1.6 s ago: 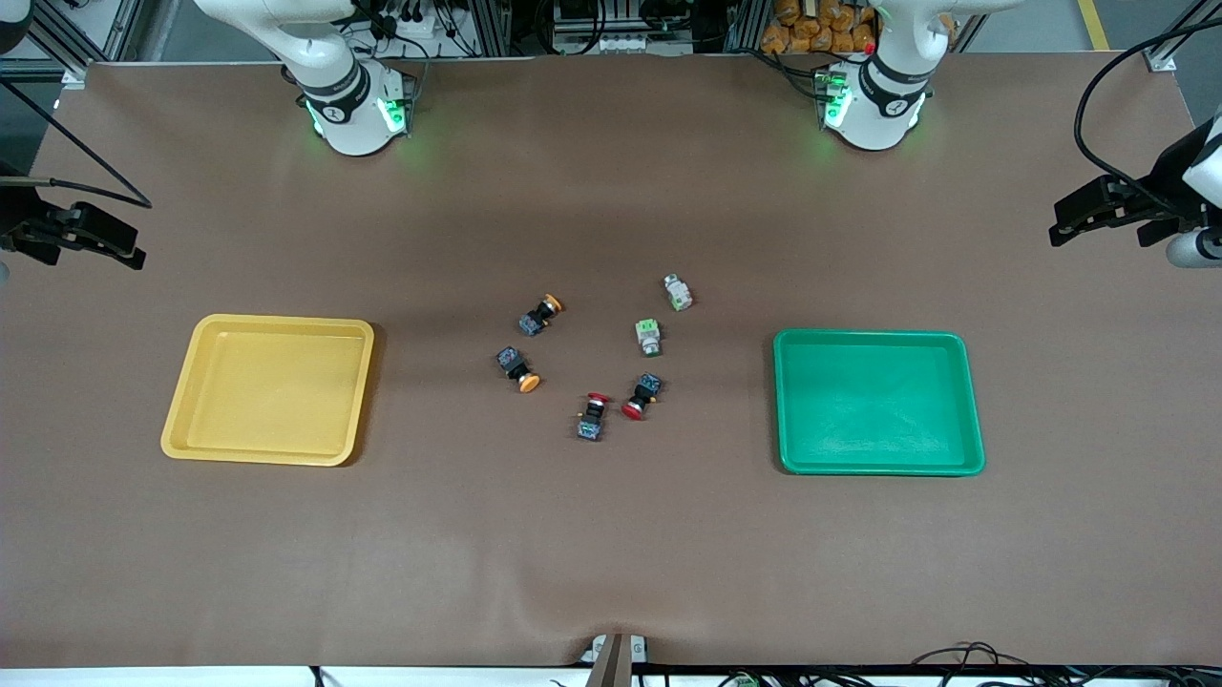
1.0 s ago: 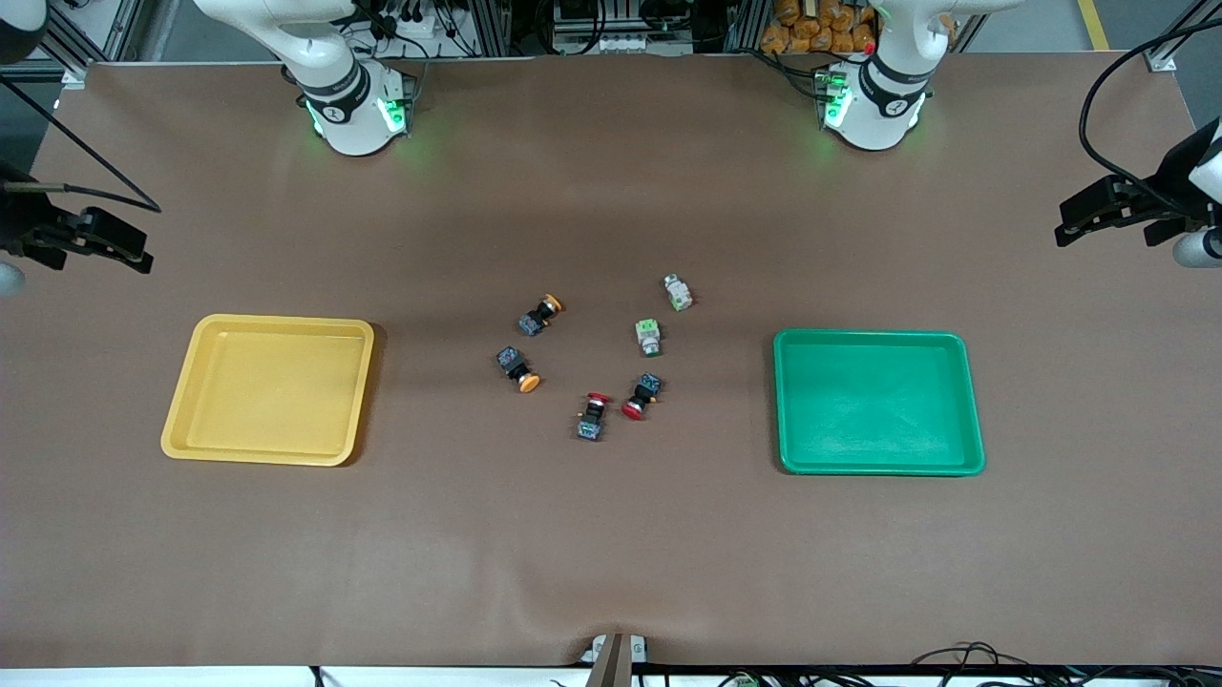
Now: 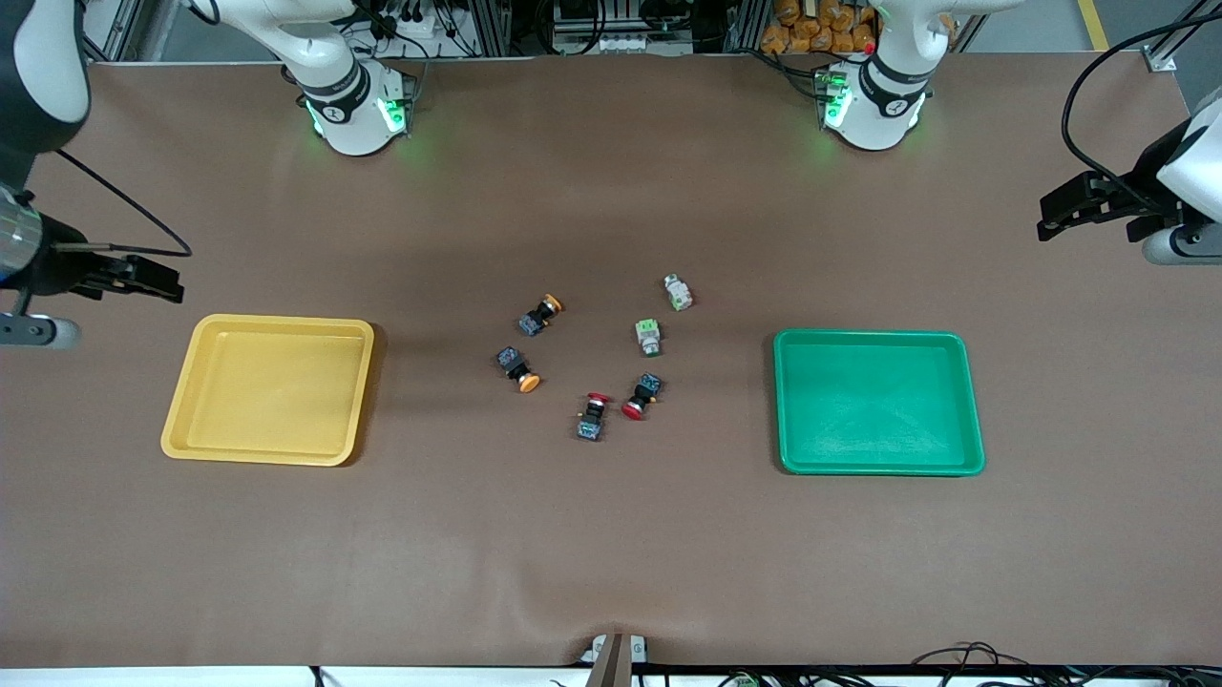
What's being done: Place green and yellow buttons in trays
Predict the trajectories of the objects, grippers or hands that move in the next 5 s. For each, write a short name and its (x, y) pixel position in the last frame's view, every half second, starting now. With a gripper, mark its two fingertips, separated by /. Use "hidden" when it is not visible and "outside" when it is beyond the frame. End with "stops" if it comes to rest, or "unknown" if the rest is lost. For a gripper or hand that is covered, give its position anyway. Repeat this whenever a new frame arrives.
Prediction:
yellow button with black body: (517, 368) (517, 368) (517, 368) (517, 368) (517, 368) (517, 368) (517, 368) (517, 368) hidden hidden (302, 387)
robot's left gripper: (1043, 237)/(1125, 236) (1021, 239)/(1103, 240) (940, 255)/(1016, 259) (848, 272)/(917, 273) (785, 288)/(849, 286) (719, 301)/(776, 296) (680, 303)/(732, 294) (665, 307)/(712, 294) (664, 304)/(706, 290) (671, 310)/(699, 299) (676, 309)/(691, 303)
robot's right gripper: (106, 293)/(179, 295) (140, 306)/(209, 308) (208, 318)/(272, 328) (317, 359)/(372, 378) (400, 378)/(454, 390) (460, 389)/(511, 396) (488, 380)/(539, 383) (495, 378)/(542, 380) (502, 385)/(523, 386) (444, 401)/(465, 403) (320, 409)/(342, 409)

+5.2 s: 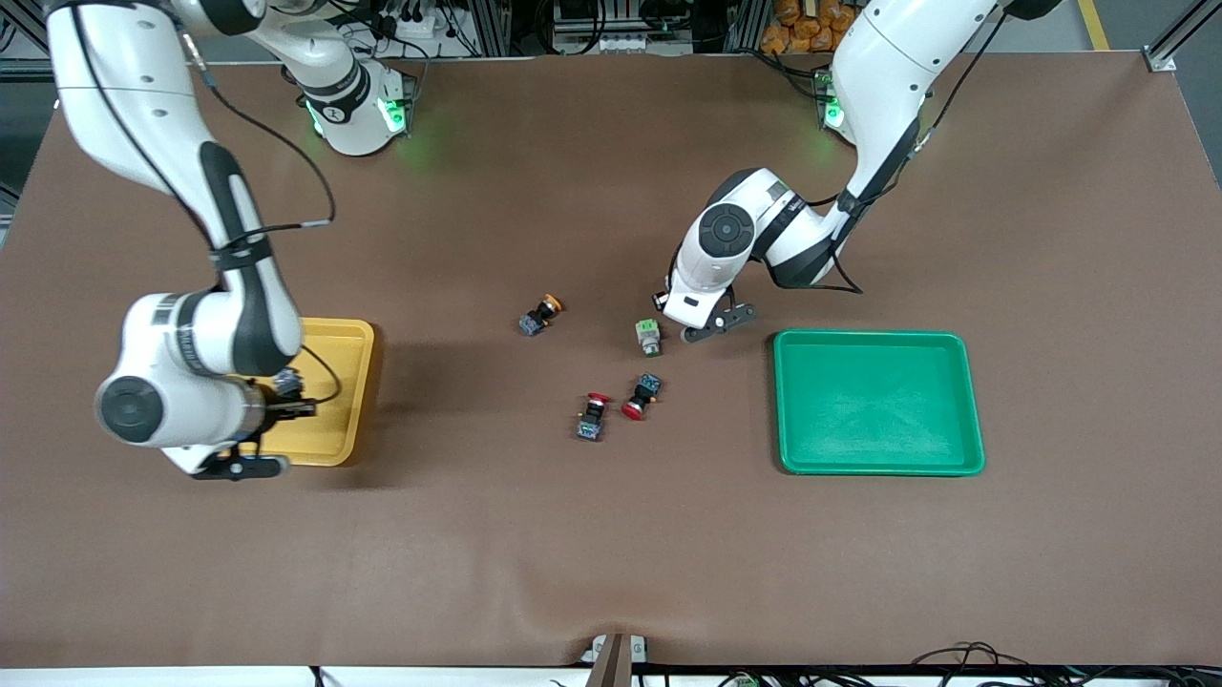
yellow button with black body: (290, 387) (231, 382) stops
green button with white body: (670, 298) (674, 302) (762, 335) (862, 372) (907, 397) stops
robot's left gripper: (676, 308)/(691, 302) (684, 314)/(699, 308) (767, 358)/(784, 352) (863, 395)/(880, 389) (909, 416)/(928, 411) (886, 423)/(936, 411) (795, 393)/(847, 382) (698, 352)/(748, 341) (642, 330)/(690, 319) (633, 335)/(680, 324) (630, 335)/(669, 326)
robot's right gripper: (286, 410)/(308, 409) (229, 405)/(250, 403) (234, 400)/(255, 397) (219, 402)/(266, 396) (244, 382)/(294, 384) (331, 362)/(381, 379) (418, 332)/(460, 363) (485, 319)/(521, 351) (513, 300)/(547, 331) (528, 304)/(548, 321) (524, 310)/(538, 323)

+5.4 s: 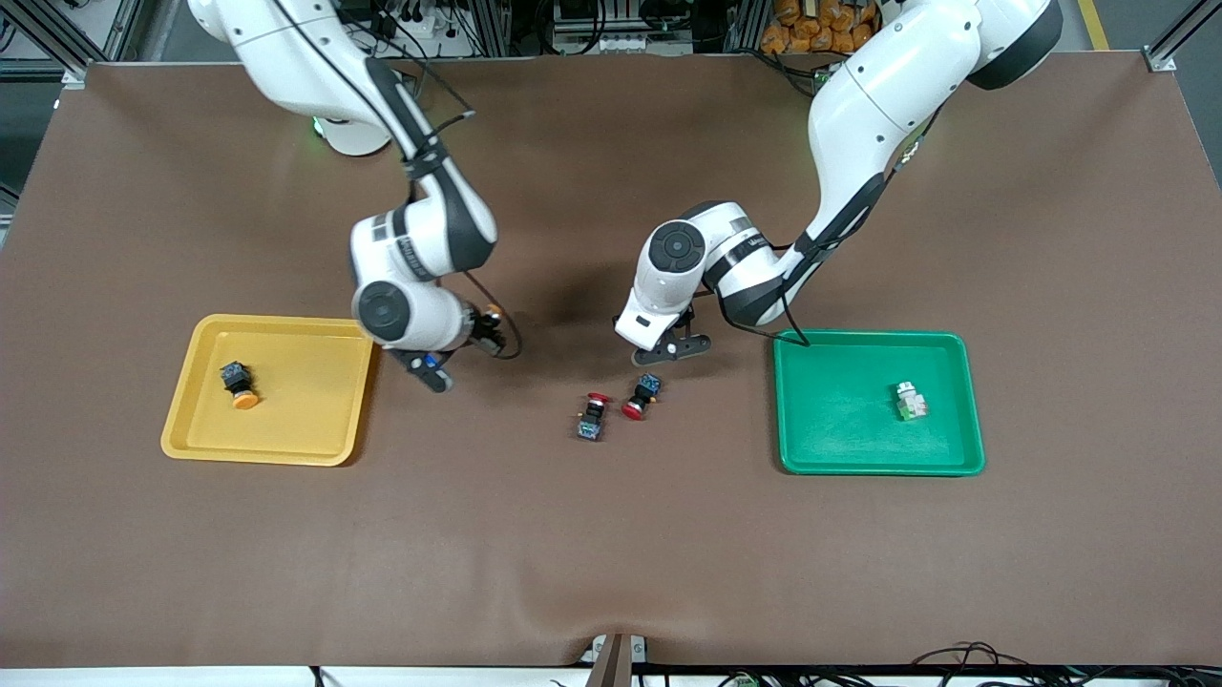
yellow button with black body: (481, 326) (396, 346) (350, 362) (311, 376) stops
robot's left gripper: (638, 338)/(659, 333) (662, 357)/(683, 351) (735, 379)/(757, 371) (843, 404)/(865, 396) (834, 408)/(855, 400) (830, 423)/(876, 404) (869, 426)/(928, 411) (908, 390)/(976, 377) (912, 372)/(983, 359) (955, 328)/(1032, 320) (1001, 275)/(1082, 268)
robot's right gripper: (479, 321)/(495, 334) (393, 346)/(412, 356) (317, 359)/(336, 367) (300, 373)/(320, 379) (295, 377)/(317, 383) (269, 385)/(317, 399) (237, 393)/(292, 405) (221, 401)/(279, 412) (187, 408)/(248, 414) (149, 383)/(222, 384) (64, 284)/(147, 289)

